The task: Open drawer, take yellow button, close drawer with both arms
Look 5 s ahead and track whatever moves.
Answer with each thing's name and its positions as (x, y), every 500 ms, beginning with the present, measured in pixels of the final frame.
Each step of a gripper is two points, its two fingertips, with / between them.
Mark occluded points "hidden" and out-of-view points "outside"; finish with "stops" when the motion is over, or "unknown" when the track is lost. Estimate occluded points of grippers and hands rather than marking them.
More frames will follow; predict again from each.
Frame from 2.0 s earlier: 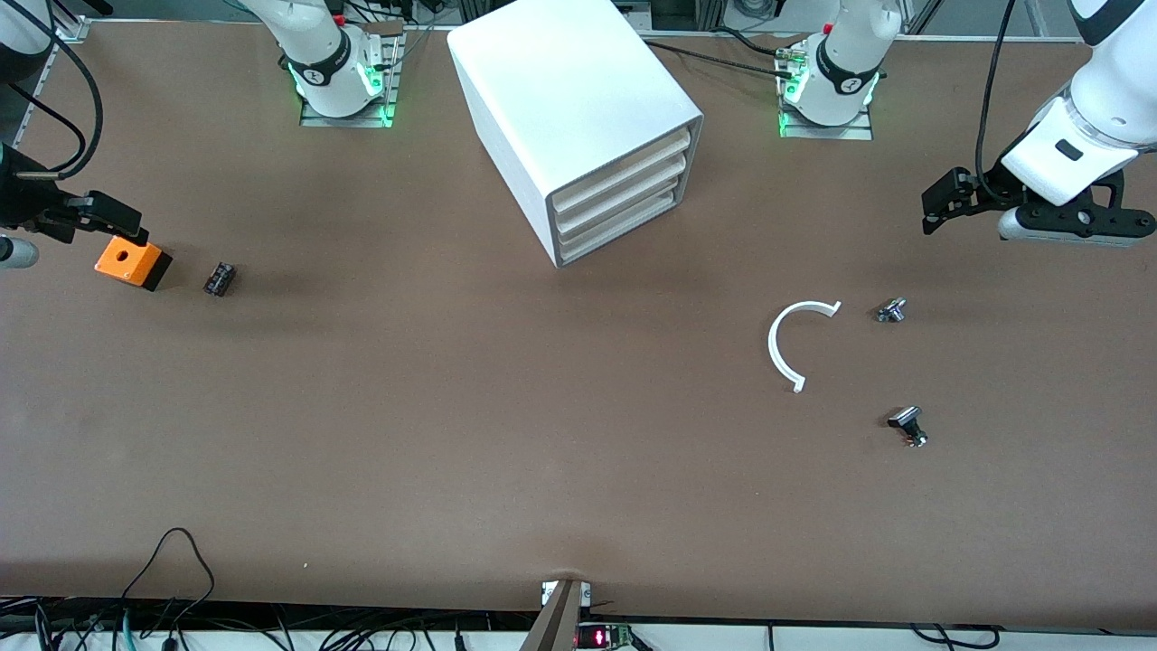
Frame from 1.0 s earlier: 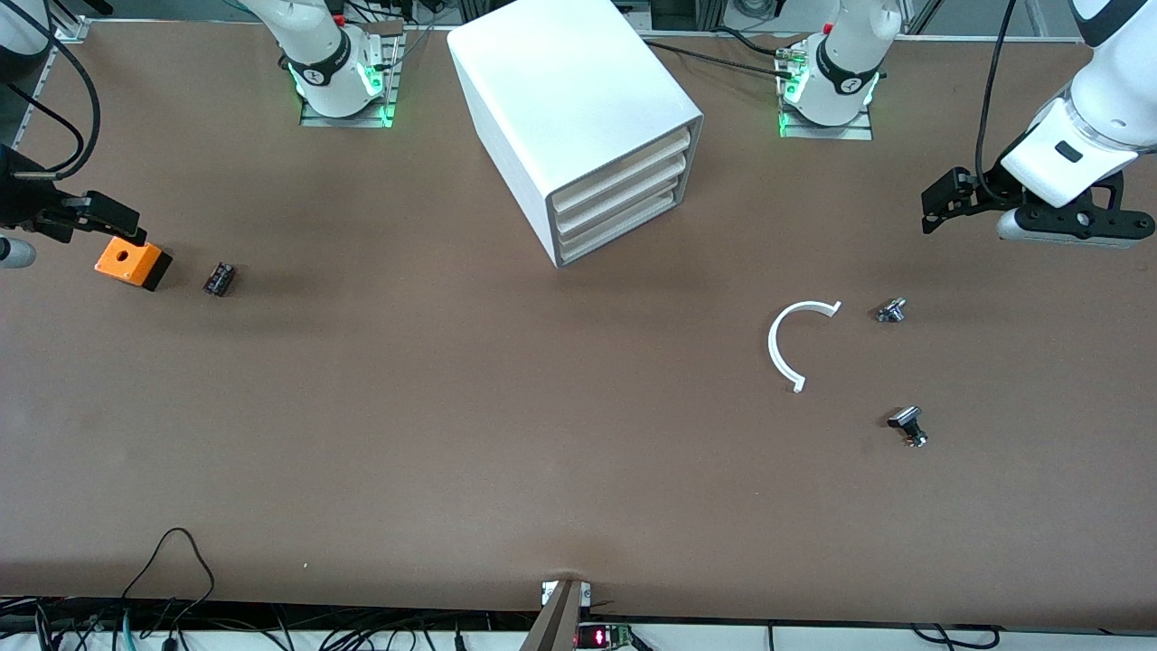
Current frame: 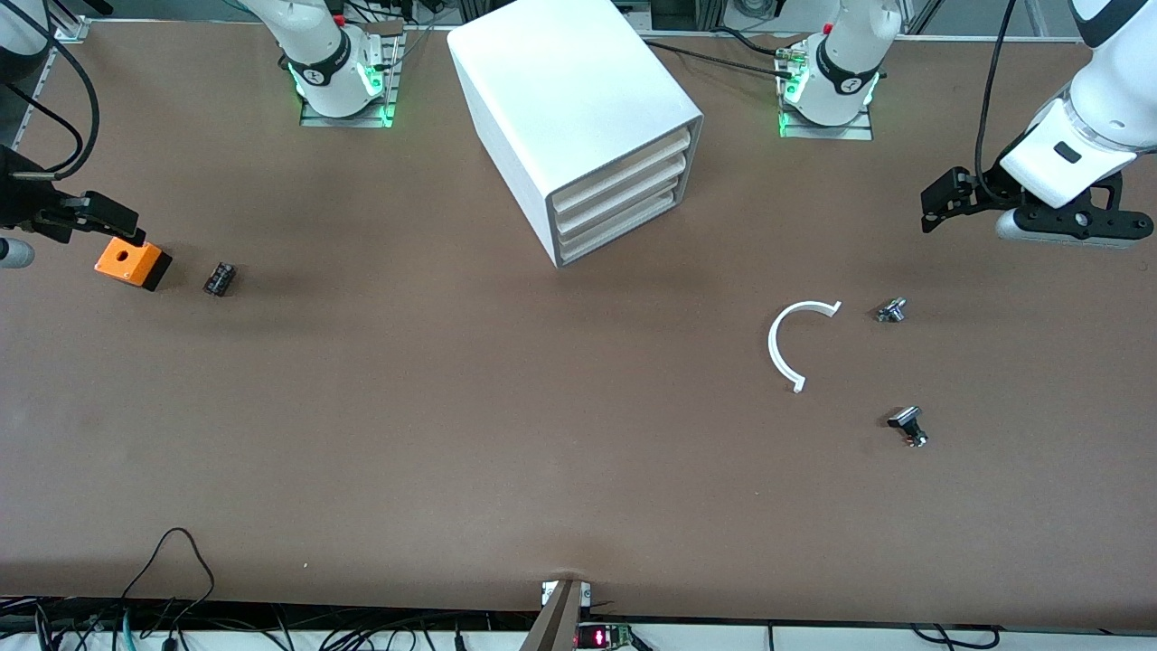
robot's right gripper: (71, 237)/(139, 240) (77, 265)/(144, 269) (93, 283)/(157, 287) (89, 298)/(154, 302) stops

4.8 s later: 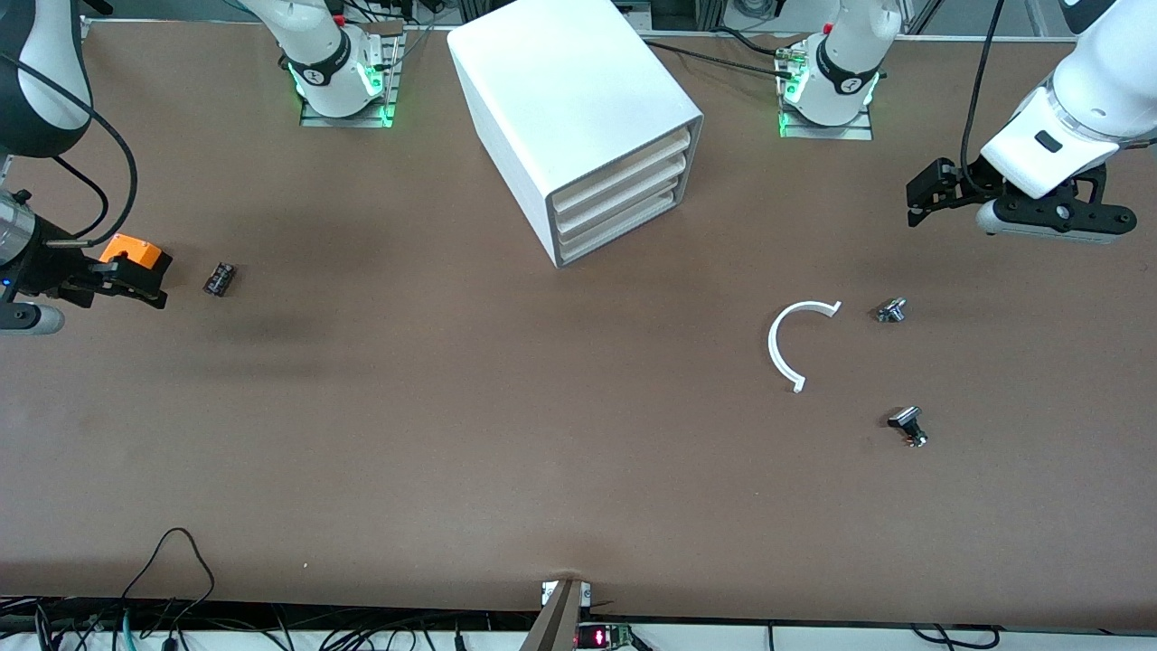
white drawer: (582, 110) (582, 110) (582, 110) (582, 110) (582, 110) (582, 110) (582, 110) (582, 110) (589, 120) (610, 151) (631, 183)
robot's left gripper: (913, 220)/(984, 229) (915, 220)/(986, 228) (915, 221)/(986, 228) (909, 227)/(979, 235) (850, 241)/(913, 253) (777, 206)/(822, 219) (707, 177)/(732, 193) (666, 171)/(689, 188) (631, 158)/(654, 172) (632, 154)/(641, 159) (673, 215)/(678, 218)
robot's right gripper: (93, 301)/(160, 302) (92, 301)/(160, 302) (93, 301)/(160, 302) (100, 301)/(168, 301) (103, 299)/(171, 298) (192, 295)/(260, 284) (251, 287)/(317, 269) (269, 286)/(334, 266) (279, 284)/(343, 264) (285, 283)/(349, 262) (297, 281)/(361, 258)

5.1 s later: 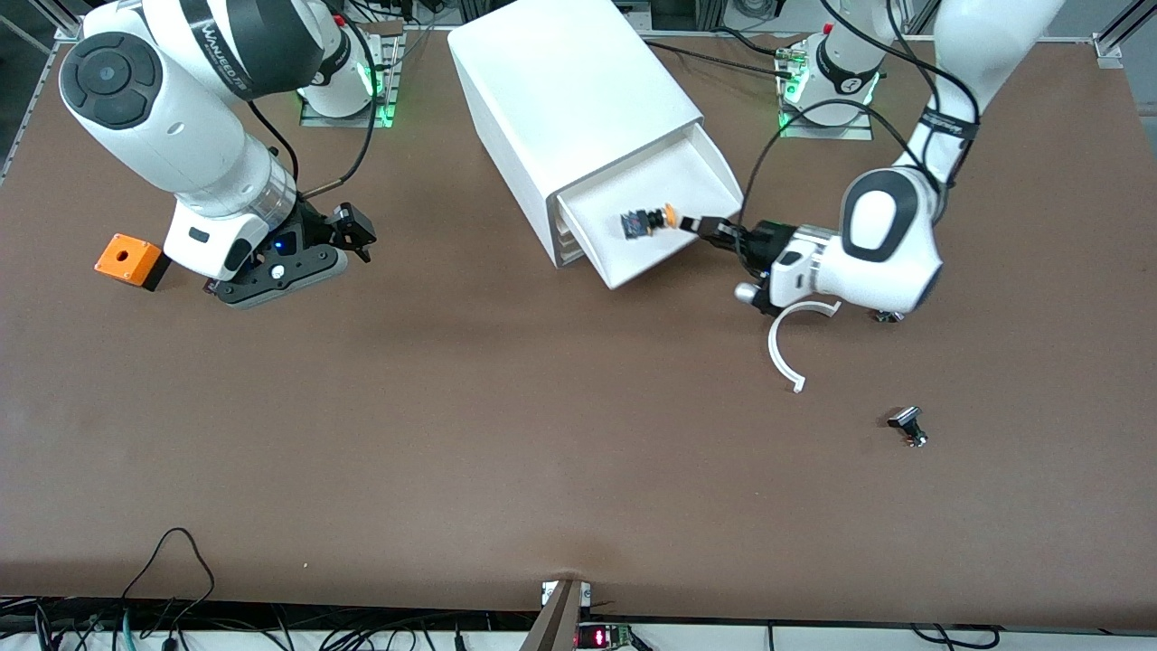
robot's left gripper: (681, 223)/(686, 226) (692, 247)/(701, 253) (757, 275)/(793, 300) (886, 263)/(942, 292) (935, 230)/(1007, 242) (948, 234)/(1021, 243) (949, 240)/(1021, 249) (955, 242)/(1029, 250) stops
robot's right gripper: (298, 281)/(362, 258) (325, 279)/(386, 254) (327, 279)/(388, 253) (322, 285)/(384, 259) (398, 310)/(448, 269) (516, 264)/(553, 215) (583, 252)/(608, 202) (612, 260)/(624, 207) (634, 255)/(644, 204) stops

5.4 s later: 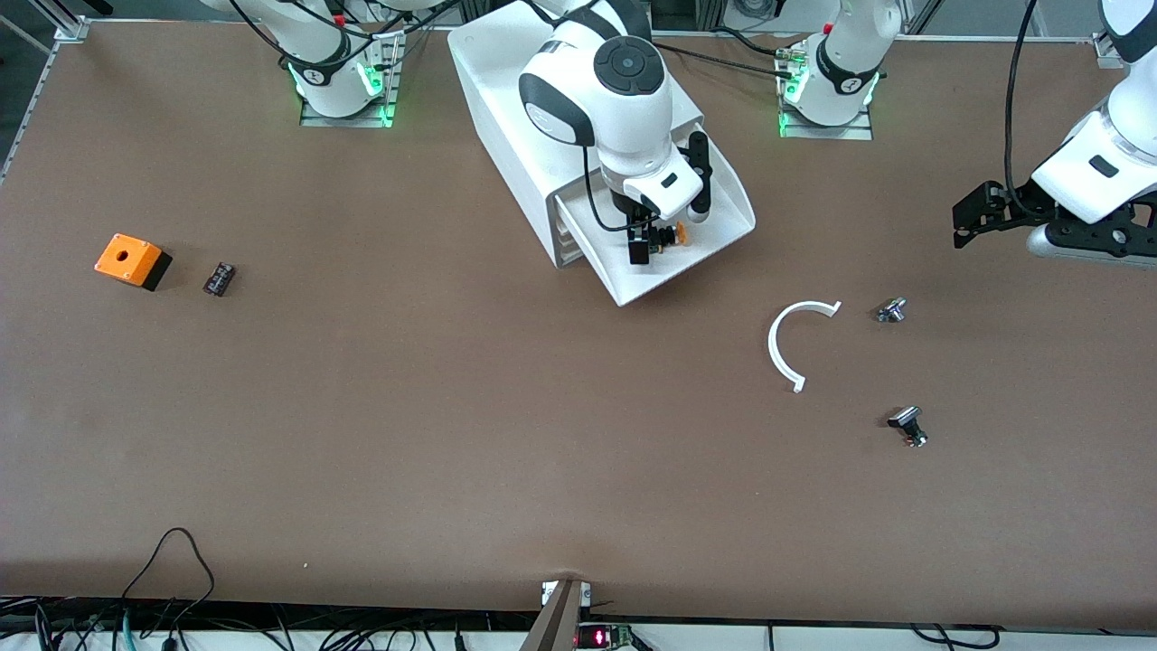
white drawer: (644, 203) (644, 203) (644, 203) (644, 203) (644, 203) (644, 203) (644, 203) (644, 203) (644, 203) (633, 188) (599, 135)
yellow button with black body: (660, 237) (660, 237) (662, 240) (659, 238) (652, 230) (567, 285) (457, 333) (379, 353) (348, 354) (324, 342) (287, 325)
robot's left gripper: (959, 242)/(1033, 250) (959, 242)/(1033, 250) (959, 242)/(1034, 250) (960, 242)/(1034, 250) (960, 242)/(1035, 250) (922, 244)/(995, 256) (884, 258)/(951, 268) (778, 291)/(837, 289) (699, 305)/(747, 289) (671, 281)/(717, 264) (627, 229)/(672, 212)
robot's right gripper: (640, 260)/(641, 211) (645, 255)/(644, 216) (642, 259)/(643, 235) (647, 258)/(649, 236) (638, 243)/(642, 220) (531, 306)/(544, 284) (418, 340)/(438, 319) (346, 345)/(369, 330) (328, 336)/(352, 329) (305, 326)/(328, 322) (272, 303)/(293, 303)

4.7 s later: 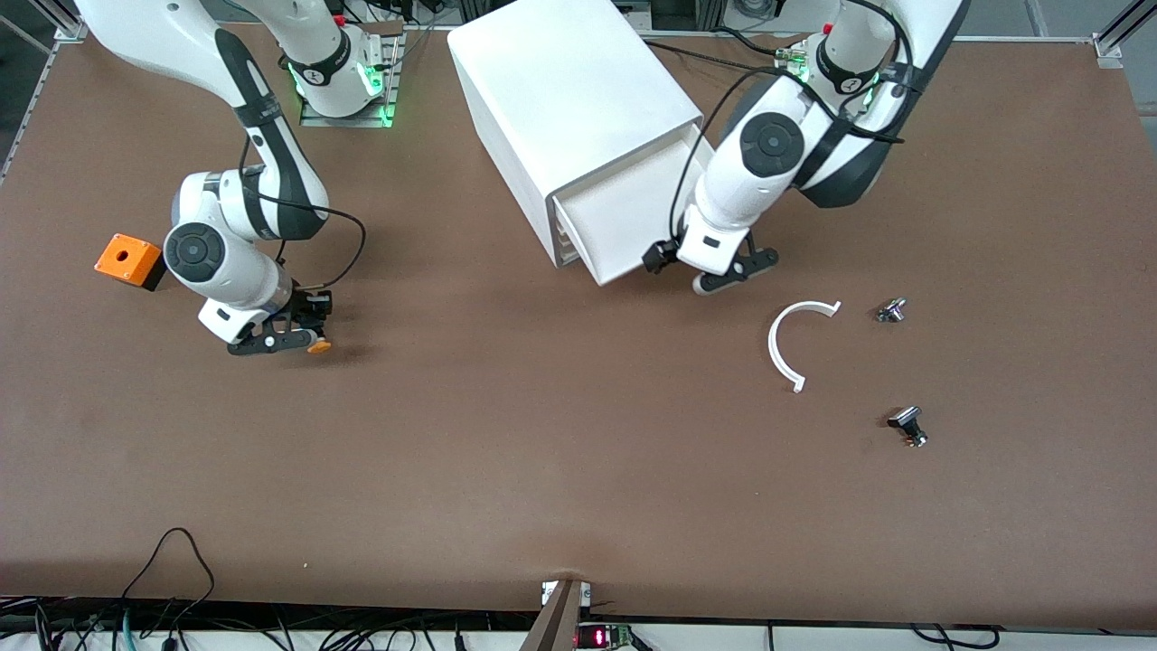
white drawer: (627, 181) (587, 117) stops
yellow button with black body: (315, 336) (276, 320) stops
robot's left gripper: (656, 267)/(701, 249) (618, 216)/(663, 199) (607, 195)/(651, 179) (628, 221)/(671, 201) (730, 290)/(774, 274) (850, 281)/(900, 258) (891, 258)/(947, 240) (902, 245)/(966, 234) (950, 246)/(1018, 244) (954, 248)/(1015, 245) (952, 238)/(1016, 238)
robot's right gripper: (298, 319)/(320, 316) (261, 301)/(283, 301) (259, 302)/(282, 302) (240, 304)/(285, 305) (207, 311)/(260, 311) (183, 310)/(243, 308) (179, 294)/(240, 296) (145, 275)/(211, 291) (41, 259)/(110, 280) (17, 253)/(89, 267) (30, 237)/(103, 246)

